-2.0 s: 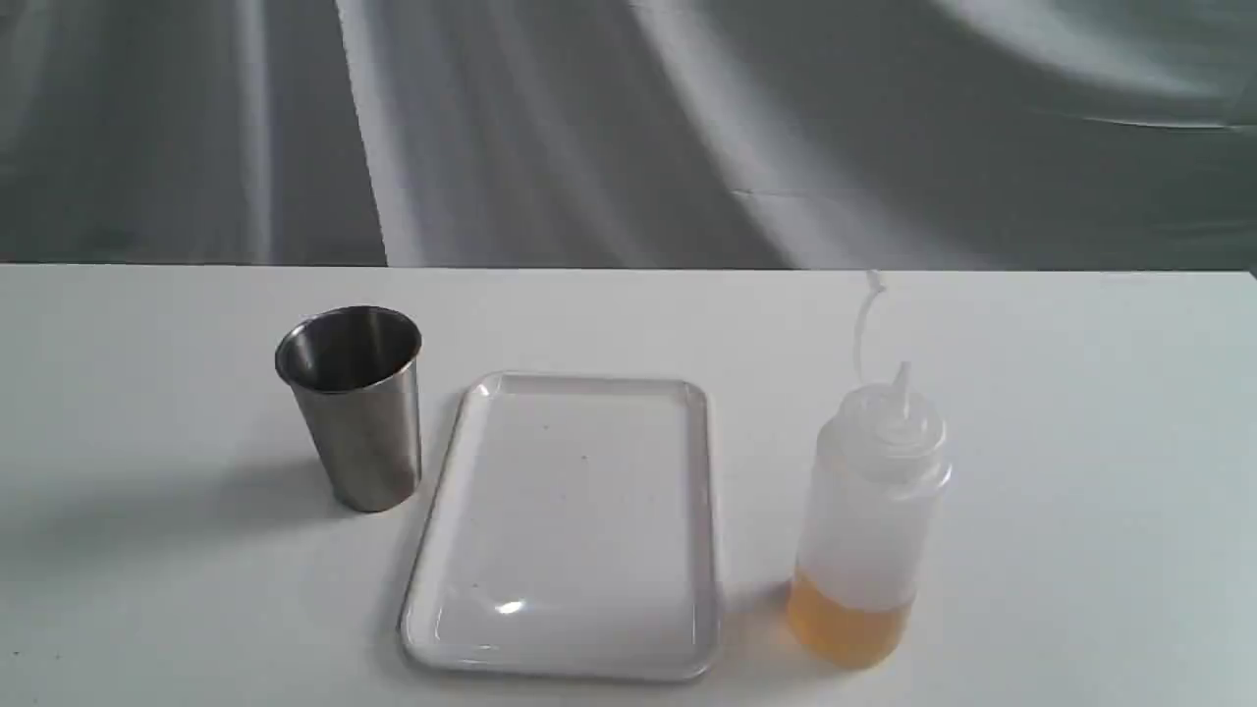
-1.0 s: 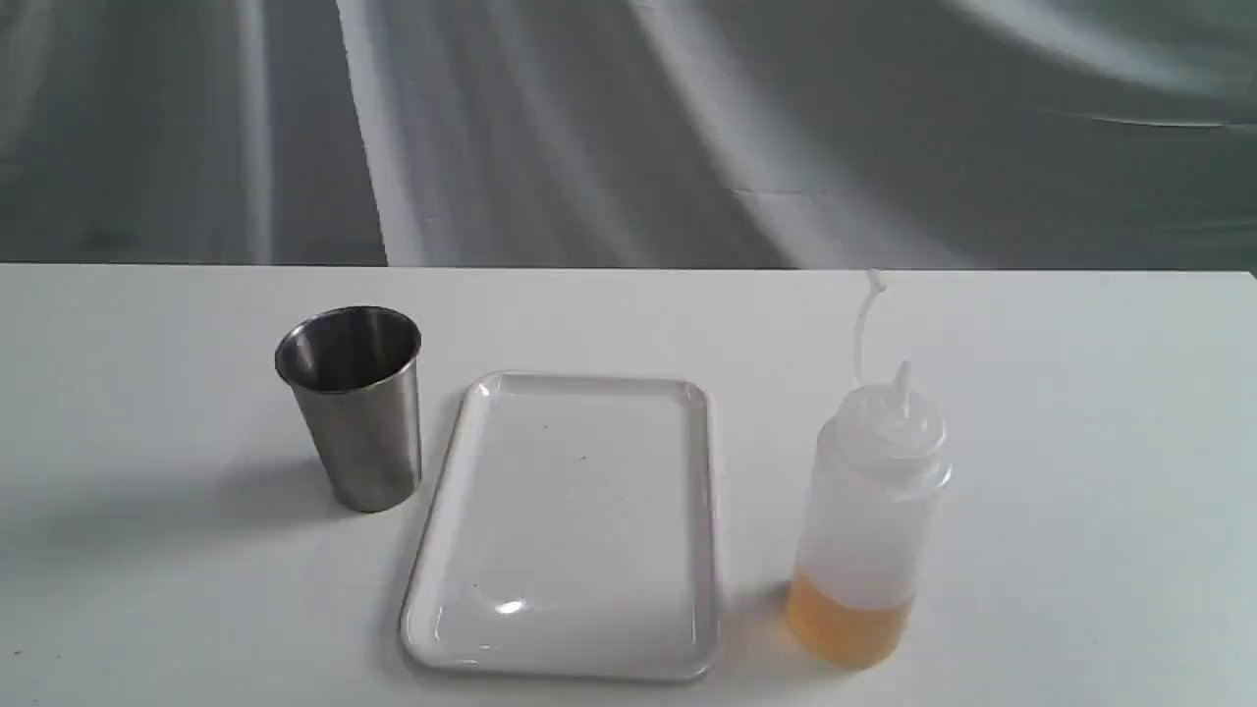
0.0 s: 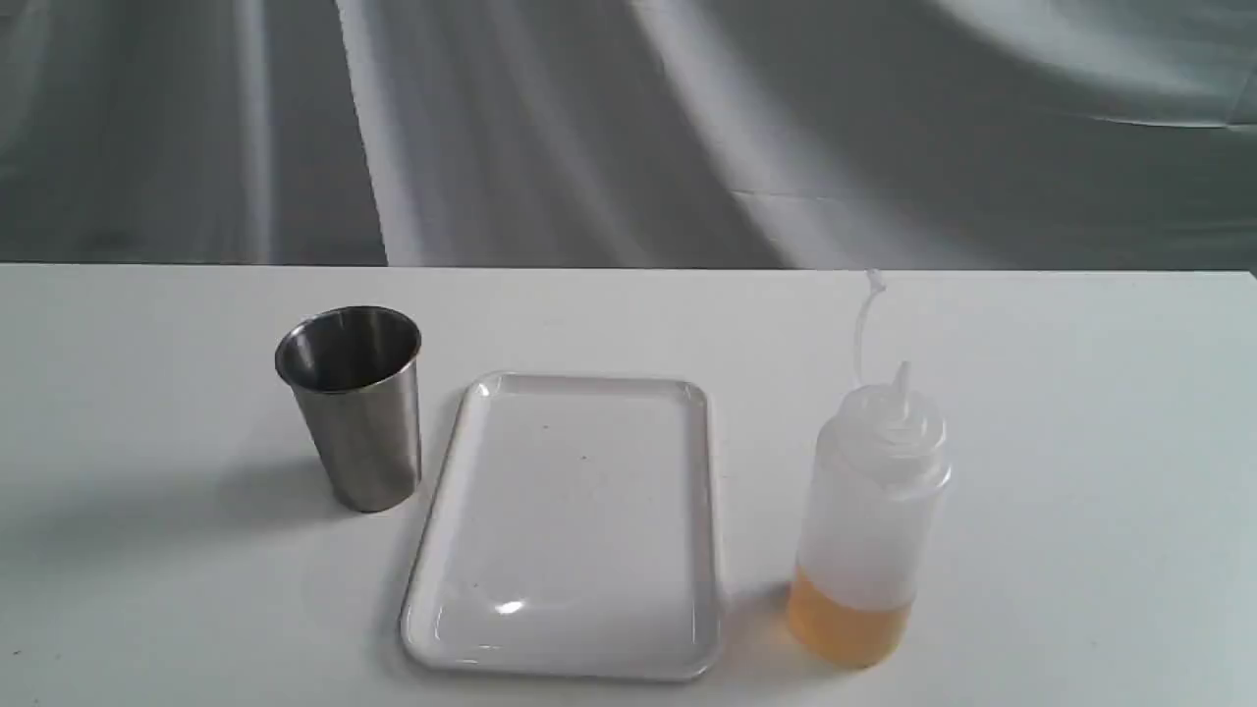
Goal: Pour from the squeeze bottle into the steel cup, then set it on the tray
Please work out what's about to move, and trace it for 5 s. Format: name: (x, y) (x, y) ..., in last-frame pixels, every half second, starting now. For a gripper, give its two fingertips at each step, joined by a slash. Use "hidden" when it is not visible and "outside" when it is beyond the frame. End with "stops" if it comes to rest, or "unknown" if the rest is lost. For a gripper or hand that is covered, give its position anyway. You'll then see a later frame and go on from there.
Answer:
robot's right gripper: outside outside outside outside outside (996, 94)/(996, 94) (994, 363)/(994, 363) (893, 544)/(893, 544) (880, 591)/(880, 591) (812, 605)/(974, 564) (808, 583)/(975, 531)

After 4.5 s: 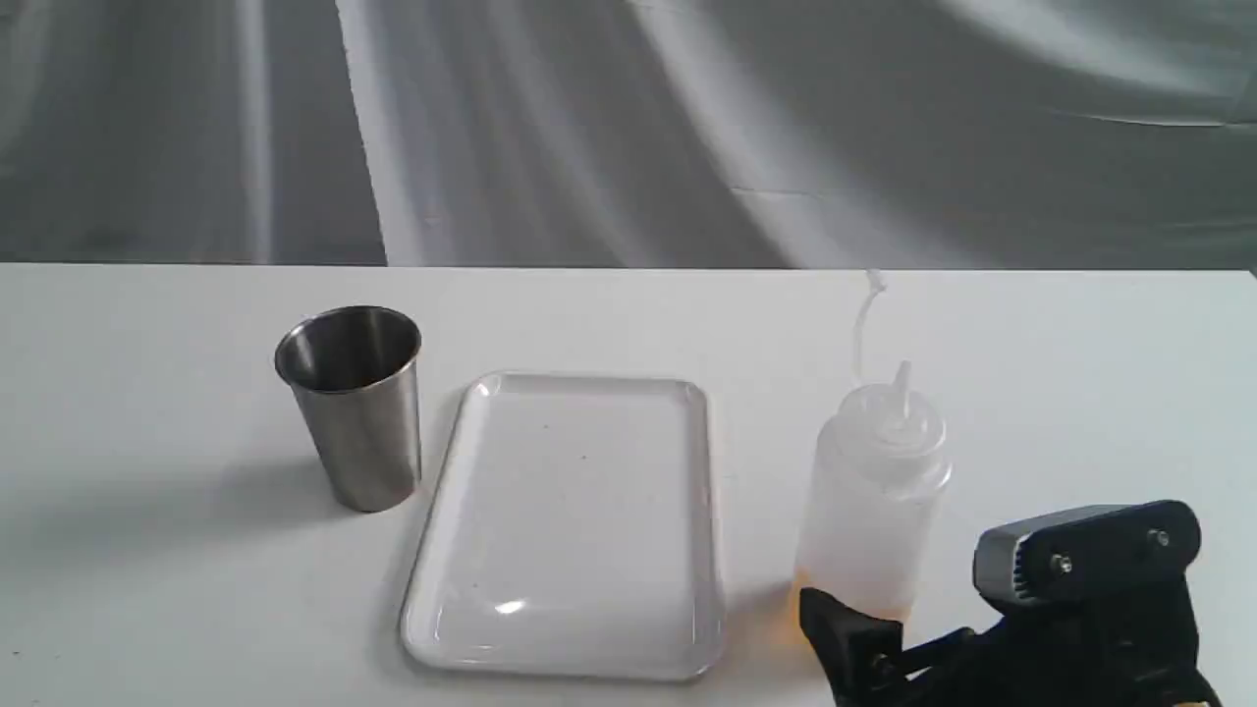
translucent squeeze bottle with amber liquid: (868, 522) (868, 522) (868, 522) (868, 522) (868, 522) (868, 522) (865, 516) (862, 509) (864, 503) (872, 481) (901, 393)
robot's right gripper: (812, 605)/(974, 564) (808, 583)/(975, 531) (797, 592)/(960, 537) (773, 536)/(936, 491) (801, 501)/(962, 463) (764, 539)/(912, 492) (769, 525)/(919, 480) (754, 514)/(900, 467) (765, 514)/(903, 468) (785, 505)/(883, 472) (833, 417)/(941, 377)

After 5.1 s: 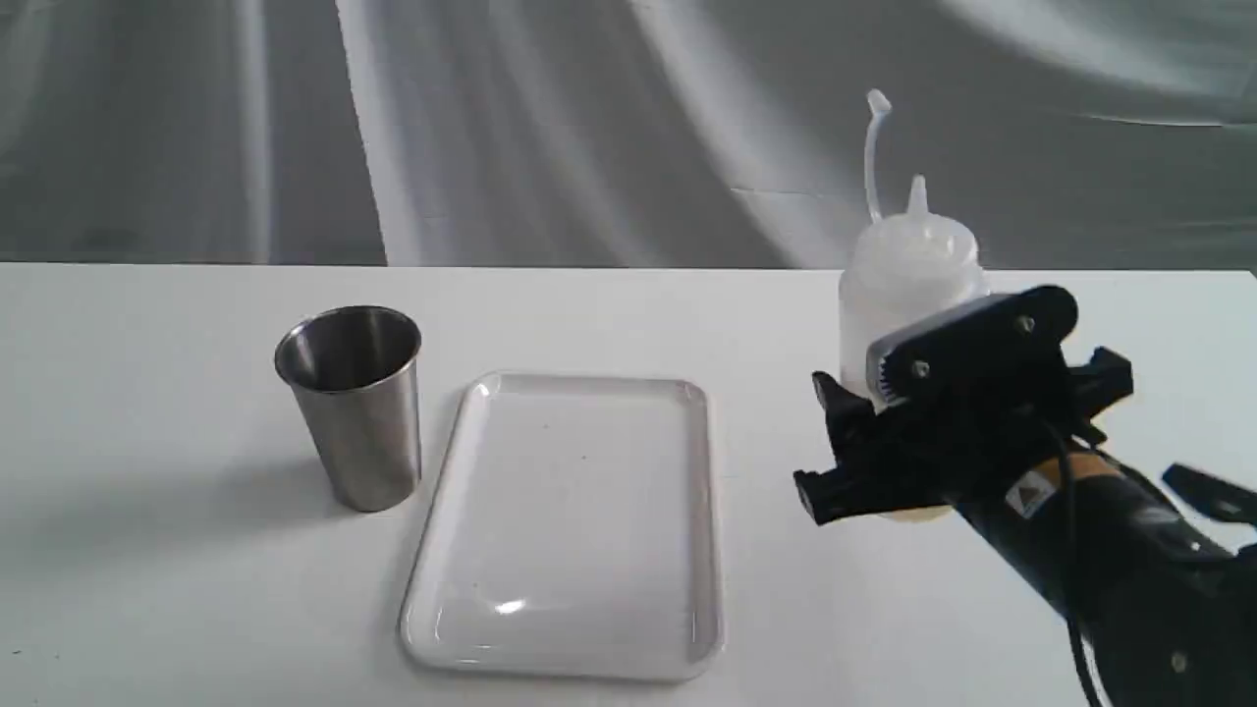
translucent squeeze bottle with amber liquid: (913, 357) (801, 149) (782, 122) (702, 140) (623, 157) (590, 169) (576, 188) (572, 210) (560, 219) (545, 238) (553, 223)
robot's right gripper: (826, 383)/(934, 335) (721, 192)/(820, 113) (698, 170)/(785, 73) (759, 158)/(852, 72) (635, 205)/(687, 96) (571, 228)/(616, 116) (583, 250)/(622, 137) (590, 285)/(615, 176) (581, 284)/(582, 175) (577, 276)/(562, 170) (588, 280)/(558, 180)

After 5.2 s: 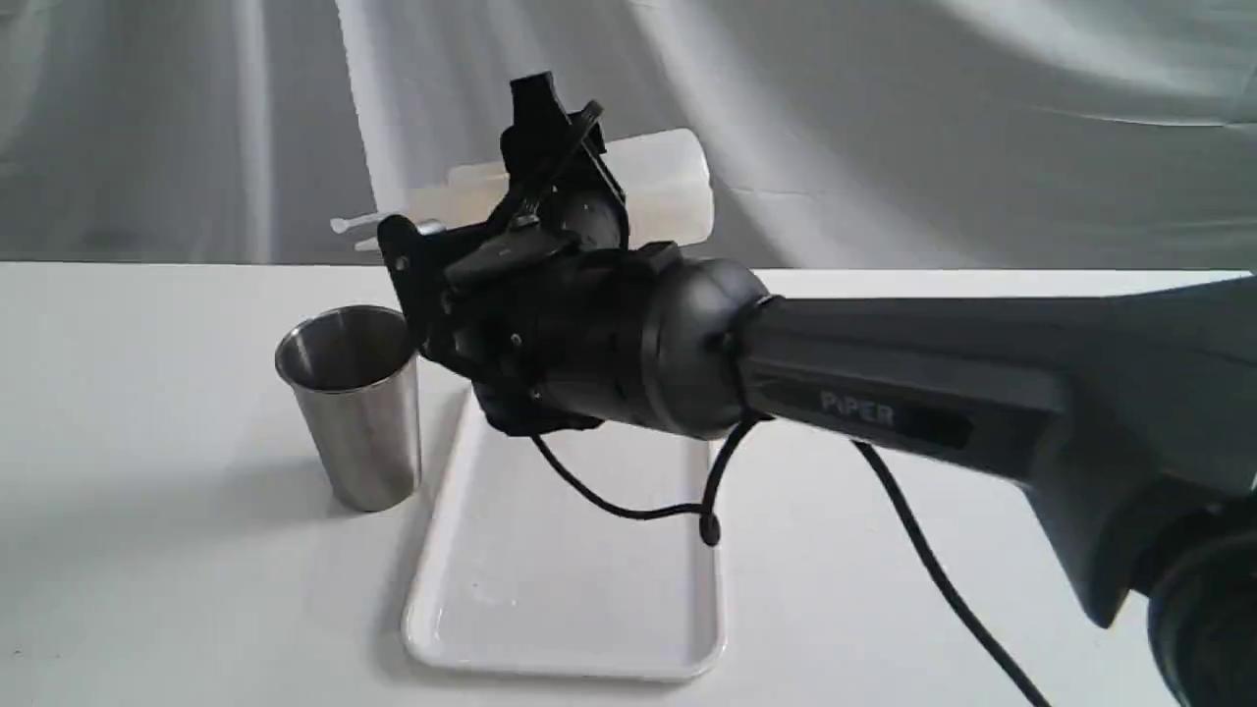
translucent squeeze bottle with amber liquid: (556, 206) (550, 197) (548, 189) (545, 181) (541, 176) (540, 174) (540, 172) (539, 178) (537, 198) (549, 200) (576, 169)
robot's right gripper: (592, 241)/(566, 139) (588, 231)/(559, 130) (586, 223)/(550, 124) (580, 214)/(535, 119) (578, 208)/(524, 117) (577, 207)/(517, 119) (575, 202)/(514, 115) (577, 215)/(520, 126) (570, 238)/(539, 140) (560, 261)/(559, 158) (555, 244)/(614, 160)

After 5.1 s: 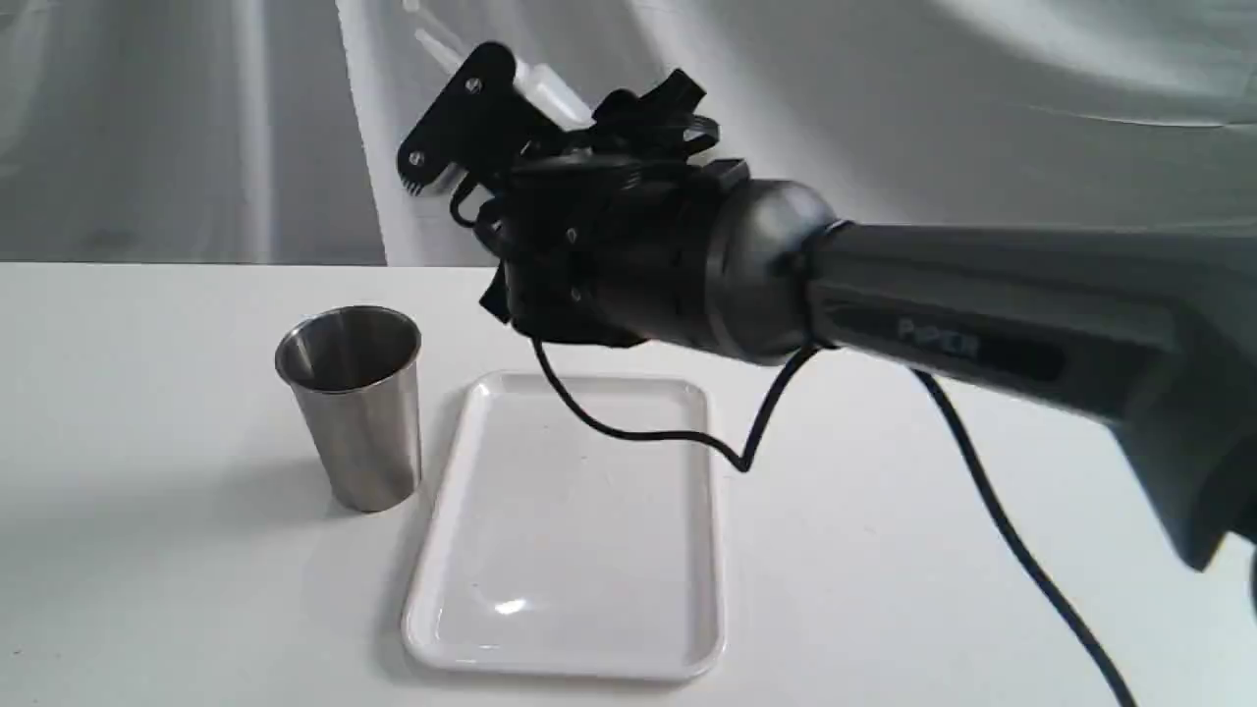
translucent squeeze bottle with amber liquid: (581, 163) (683, 91) (786, 20) (756, 134) (756, 218) (805, 245) (826, 297) (806, 325) (770, 329) (669, 335) (604, 385)
robot's right gripper: (562, 213)/(632, 133) (611, 64)/(725, 29) (705, 35)/(837, 11) (673, 156)/(791, 146) (657, 254)/(756, 230) (747, 267)/(852, 231) (744, 336)/(841, 285) (731, 352)/(827, 311) (679, 338)/(771, 299) (597, 353)/(680, 306) (525, 423)/(599, 364)

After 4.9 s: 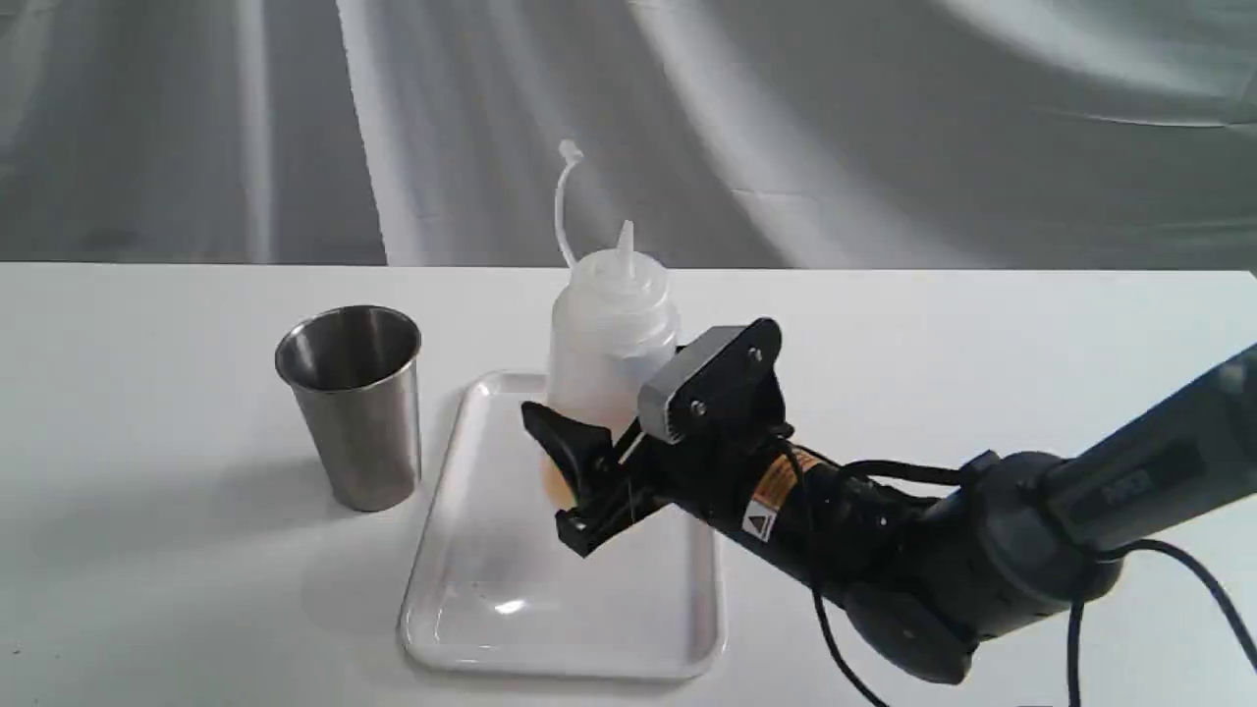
translucent squeeze bottle with amber liquid: (609, 381) (584, 402) (559, 423) (541, 442) (542, 444) (540, 446) (540, 446) (535, 443) stops
robot's right gripper: (540, 403)/(616, 346) (493, 419)/(567, 359) (492, 436)/(564, 376) (478, 472)/(549, 410) (479, 474)/(550, 412) (477, 477)/(548, 415) (476, 477)/(547, 415) (467, 511)/(566, 422) (468, 520)/(575, 427) (501, 553)/(609, 441) (560, 568)/(680, 443)

